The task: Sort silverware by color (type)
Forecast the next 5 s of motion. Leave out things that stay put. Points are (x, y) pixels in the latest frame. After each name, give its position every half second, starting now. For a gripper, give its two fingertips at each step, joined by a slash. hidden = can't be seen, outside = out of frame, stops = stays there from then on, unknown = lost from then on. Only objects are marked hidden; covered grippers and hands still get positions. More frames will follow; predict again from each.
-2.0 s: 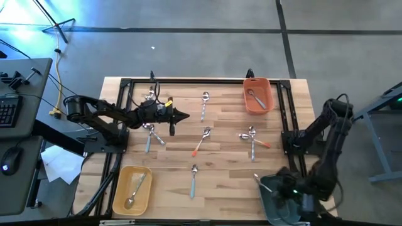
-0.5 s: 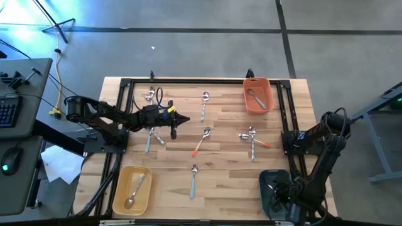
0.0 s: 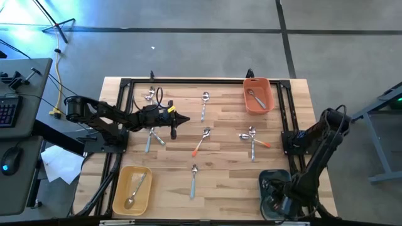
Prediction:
robot's left gripper: (190, 119)/(190, 119) (190, 119)/(190, 119) (190, 119)/(190, 119) (190, 119)/(190, 119) (190, 121)/(190, 121) (189, 121)/(189, 121) (195, 125)/(195, 125) (197, 121)/(197, 123) (195, 105)/(195, 105) (194, 104)/(194, 104) (176, 117)/(176, 117)
robot's right gripper: (277, 196)/(280, 194) (250, 160)/(250, 160) (220, 144)/(220, 144) (218, 128)/(218, 128) (218, 124)/(218, 124) (219, 114)/(219, 114) (222, 97)/(222, 97) (221, 94)/(221, 94) (225, 86)/(225, 86) (221, 87)/(221, 87) (220, 92)/(220, 92)

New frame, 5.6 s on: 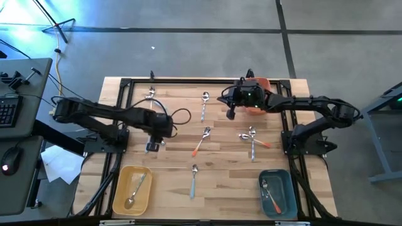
green patterned spoon: (154, 134) (154, 134) (151, 133) (149, 133) (151, 137) (146, 177) (142, 183) (137, 190) stops
robot's left gripper: (164, 134)/(163, 138) (161, 136)/(159, 142) (161, 139)/(160, 141) (160, 134)/(160, 134) (165, 137)/(165, 137) (162, 167)/(162, 168) (144, 181)/(144, 182) (145, 177)/(145, 178) (144, 176)/(147, 179) (156, 167)/(157, 171) (169, 123)/(169, 123)
robot's right gripper: (217, 99)/(217, 99) (216, 102)/(216, 102) (216, 102)/(216, 102) (216, 102)/(216, 102) (216, 102)/(216, 102) (219, 107)/(219, 107) (220, 111)/(220, 111) (218, 115)/(218, 115) (216, 112)/(216, 112) (216, 106)/(216, 106) (217, 110)/(217, 110)

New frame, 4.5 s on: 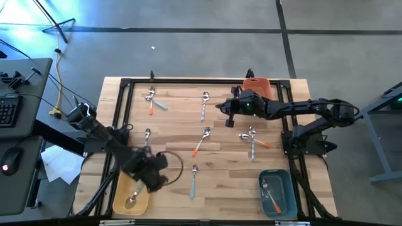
blue-handled spoon: (156, 102) (156, 102) (156, 102) (156, 102) (156, 102) (156, 102) (173, 103) (207, 106) (225, 105) (228, 104) (234, 103)
robot's left gripper: (156, 167)/(157, 171) (169, 123)/(169, 123) (163, 109)/(163, 110) (163, 105)/(161, 110) (164, 105)/(162, 110) (163, 106)/(163, 107) (175, 107)/(175, 108) (209, 100)/(210, 101) (226, 99)/(227, 101) (227, 98)/(228, 99) (223, 93)/(226, 99)
robot's right gripper: (216, 106)/(216, 106) (217, 110)/(217, 110) (222, 99)/(222, 99) (225, 95)/(225, 95) (225, 96)/(225, 96) (224, 100)/(224, 100) (231, 100)/(231, 100) (234, 115)/(234, 115) (227, 111)/(232, 105) (228, 105)/(228, 104) (233, 103)/(233, 102)

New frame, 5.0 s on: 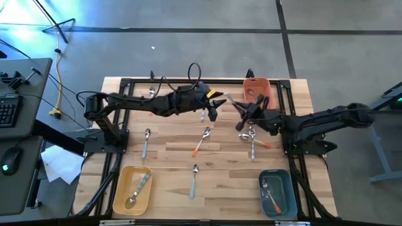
blue-handled spoon: (234, 103) (254, 89) (254, 90) (255, 95) (255, 100) stops
robot's left gripper: (223, 93)/(226, 99) (212, 98)/(214, 104) (211, 105)/(212, 111) (210, 107)/(211, 114) (202, 112)/(203, 118) (190, 119)/(190, 125) (190, 118)/(191, 124) (192, 108)/(193, 115) (192, 109)/(193, 116) stops
robot's right gripper: (233, 103)/(233, 102) (254, 89)/(255, 88) (252, 88)/(253, 88) (254, 96)/(255, 95) (258, 96)/(261, 94) (258, 123)/(259, 122) (258, 138)/(263, 132) (257, 141)/(262, 135) (258, 143)/(261, 136) (259, 144)/(262, 138) (259, 141)/(260, 140)

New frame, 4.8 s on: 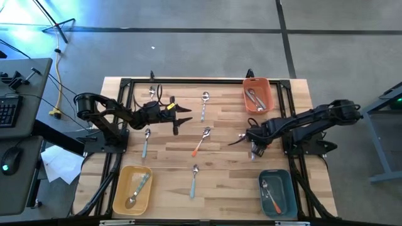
orange-handled spoon: (254, 140) (253, 141) (251, 142) (256, 155) (270, 182) (276, 190) hidden hidden hidden hidden (278, 193)
robot's left gripper: (192, 111)/(193, 117) (191, 117)/(192, 122) (191, 118)/(192, 121) (191, 119)/(192, 121) (191, 119)/(192, 121) (191, 119)/(192, 121) (191, 119)/(192, 121) (191, 119)/(192, 121) (191, 119)/(191, 121) (191, 124)/(191, 124) (194, 133)/(194, 133)
robot's right gripper: (260, 143)/(262, 140) (258, 136)/(258, 136) (257, 135)/(257, 135) (260, 158)/(260, 158) (275, 188)/(275, 188) (279, 196)/(279, 196) (281, 196)/(281, 196) (278, 195)/(278, 195) (278, 196)/(281, 195) (271, 182)/(272, 182) (238, 151)/(238, 151)

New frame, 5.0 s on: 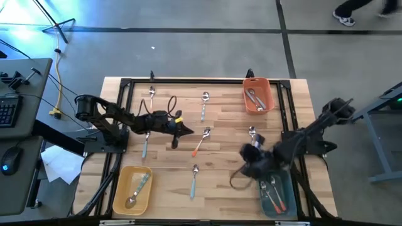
blue-and-white patterned spoon: (204, 107) (204, 107) (204, 107) (204, 107) (204, 107) (204, 107) (204, 107) (205, 107) (197, 118) (173, 146) (149, 173)
robot's left gripper: (194, 132)/(194, 132) (199, 123)/(199, 123) (200, 115)/(201, 117) (198, 110)/(201, 115) (199, 103)/(203, 109) (197, 107)/(202, 112) (201, 104)/(206, 109) (200, 106)/(204, 110) (197, 109)/(198, 110) (174, 137)/(174, 137) (145, 180)/(146, 181)
robot's right gripper: (240, 153)/(240, 153) (226, 127)/(226, 127) (230, 103)/(230, 103) (227, 91)/(227, 91) (231, 84)/(231, 84) stops

